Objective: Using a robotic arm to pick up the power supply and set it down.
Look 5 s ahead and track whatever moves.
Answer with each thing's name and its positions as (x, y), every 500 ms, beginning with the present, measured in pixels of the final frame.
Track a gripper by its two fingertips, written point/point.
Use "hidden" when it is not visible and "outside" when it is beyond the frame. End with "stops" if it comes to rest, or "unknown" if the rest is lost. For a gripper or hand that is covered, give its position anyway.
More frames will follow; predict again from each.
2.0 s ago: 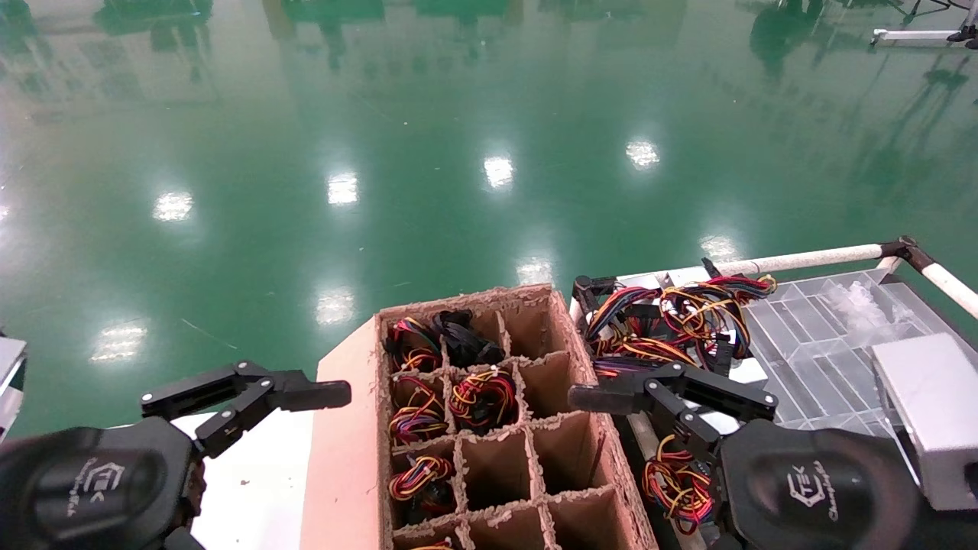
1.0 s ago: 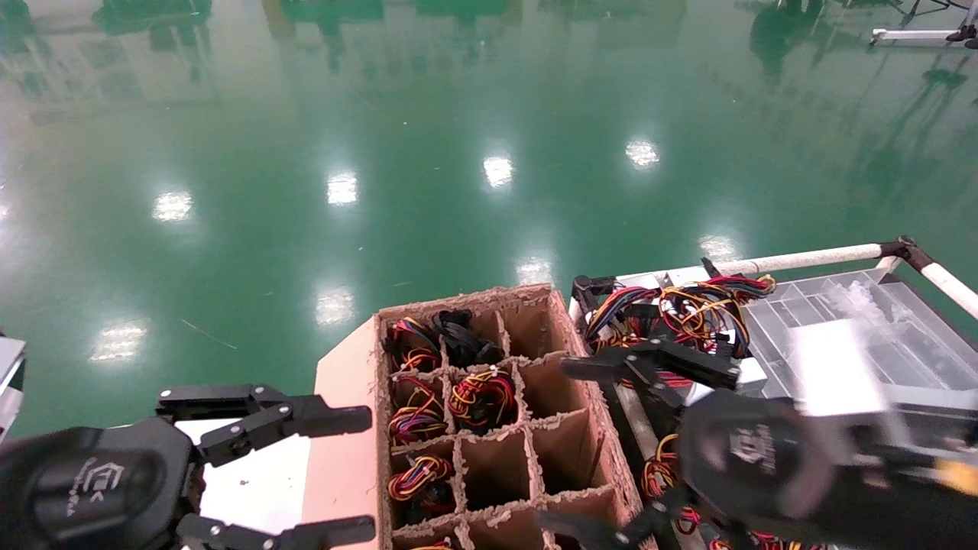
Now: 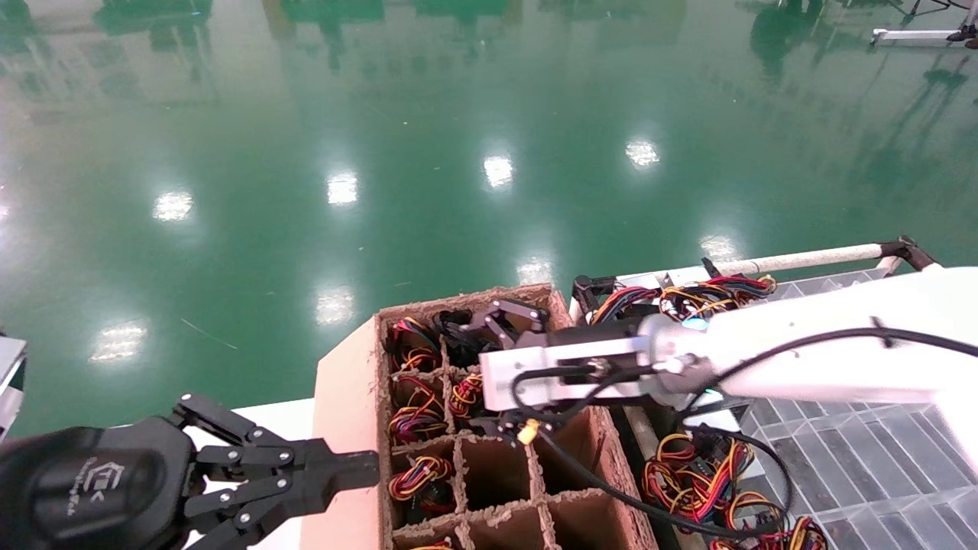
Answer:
grey power supply with coloured cables: (483, 403) (483, 403) (483, 403) (482, 389) (480, 353) (479, 317) (484, 271) (494, 236) (511, 222) (528, 209) (509, 210)
brown cardboard divider: (478, 388) (478, 388) (478, 388) (479, 380) (479, 358) (480, 337) (478, 303) (480, 276) (487, 263) (495, 250) (448, 251)
robot's left gripper: (377, 470)/(377, 458) (377, 468)/(377, 459) (376, 479)/(376, 449) (367, 519)/(367, 418) outside/(352, 397) outside/(347, 392) stops
robot's right gripper: (481, 427)/(473, 356) (484, 411)/(470, 349) (487, 400)/(476, 355) (488, 387)/(483, 367) (487, 360)/(486, 354) (487, 236)/(487, 229) (491, 150)/(492, 142) (496, 73)/(498, 63) outside (547, 15)/(549, 4) (503, 56)/(505, 45)

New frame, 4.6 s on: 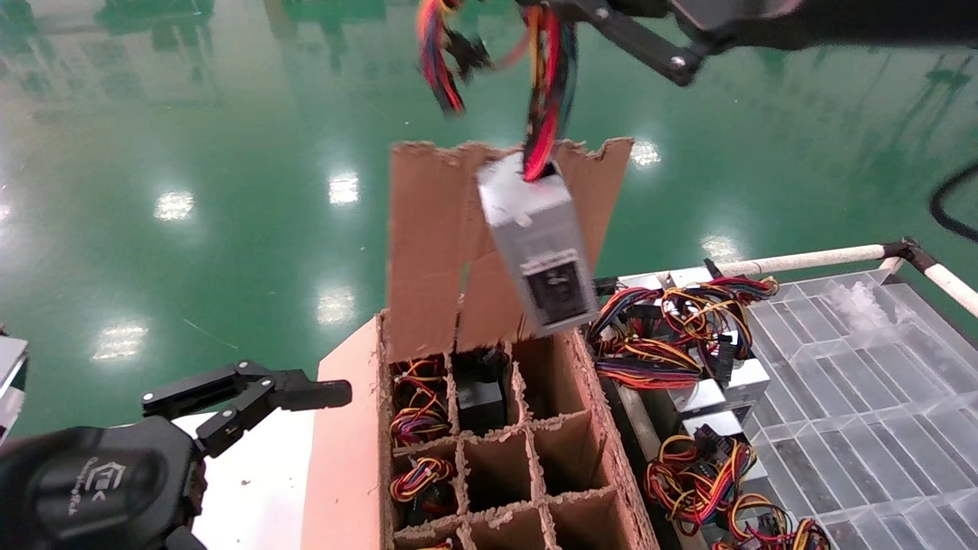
grey power supply with coloured cables: (532, 206) (503, 211) (474, 215) (479, 207) (610, 173) (693, 226) (776, 279) (814, 321) (791, 359) (767, 397) (771, 407)
brown cardboard divider: (497, 247) (436, 252) (375, 256) (345, 266) (417, 294) (411, 313) (404, 332) (400, 342) stops
robot's right gripper: (532, 34)/(534, 23) (503, 42)/(505, 32) outside outside outside (758, 34)/(762, 30) (878, 135)/(881, 131) (898, 217)/(901, 213) (843, 279)/(845, 275) (805, 318)/(807, 314) (824, 348)/(826, 345)

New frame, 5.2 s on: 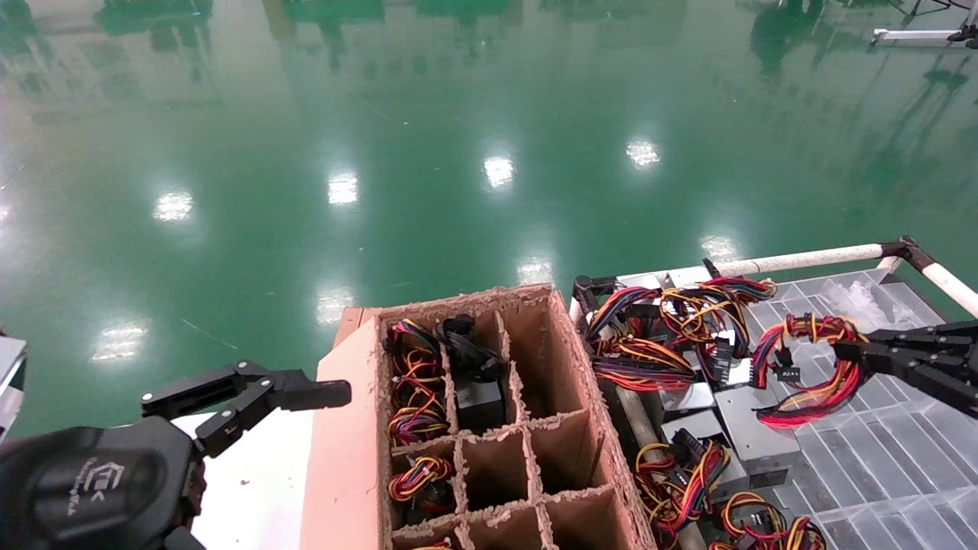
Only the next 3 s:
grey power supply with coloured cables: (773, 414) (805, 423) (799, 428) (794, 434) (784, 442) (778, 448) (778, 448)
robot's right gripper: (841, 347)/(843, 344) (893, 345)/(895, 342) (872, 370)/(874, 367) (864, 370)/(869, 364) (855, 334)/(870, 316) (795, 334)/(818, 296) (722, 370)/(740, 309)

